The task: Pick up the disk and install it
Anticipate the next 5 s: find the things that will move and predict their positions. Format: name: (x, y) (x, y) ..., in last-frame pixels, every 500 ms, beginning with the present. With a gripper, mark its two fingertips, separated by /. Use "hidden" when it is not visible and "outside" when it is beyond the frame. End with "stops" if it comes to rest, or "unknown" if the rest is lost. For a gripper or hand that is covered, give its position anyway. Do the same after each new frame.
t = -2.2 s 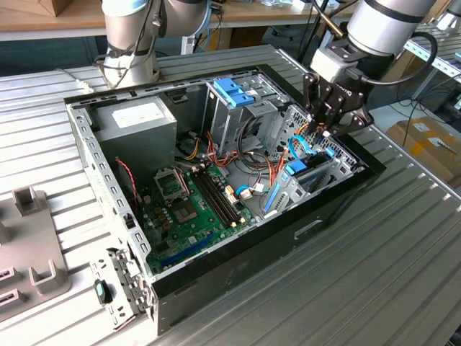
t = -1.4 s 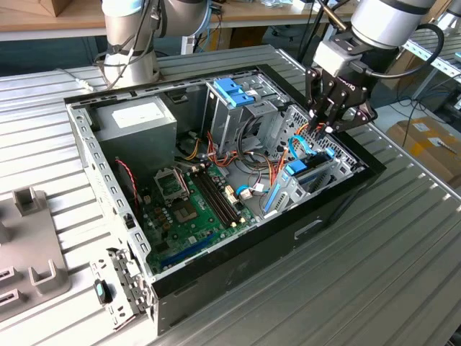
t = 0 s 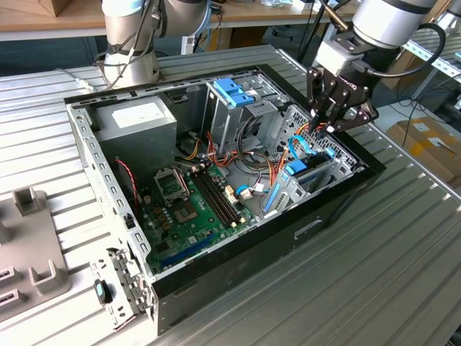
black power connector with coloured wires: (316, 133) (316, 133) (317, 133) (318, 132) (321, 131) (322, 131) stops
gripper: (315, 128)/(323, 135) (316, 127)/(324, 134) (317, 127)/(324, 134) (318, 127)/(326, 134) (320, 125)/(328, 133) (322, 125)/(329, 132) (322, 125)/(329, 132) (321, 124)/(329, 131) stops

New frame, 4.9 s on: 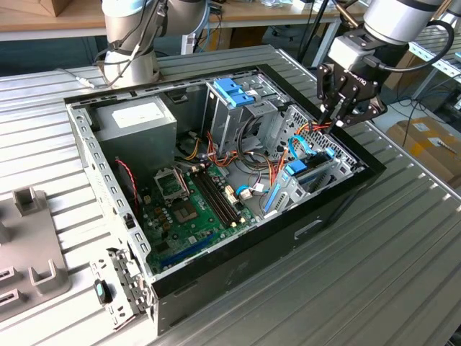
black power connector with coloured wires: (324, 128) (324, 128) (325, 128) (326, 127) (329, 126) (332, 125) stops
gripper: (324, 122)/(332, 129) (324, 122)/(332, 129) (325, 122)/(332, 129) (326, 121)/(333, 128) (327, 119)/(335, 126) (331, 118)/(339, 125) stops

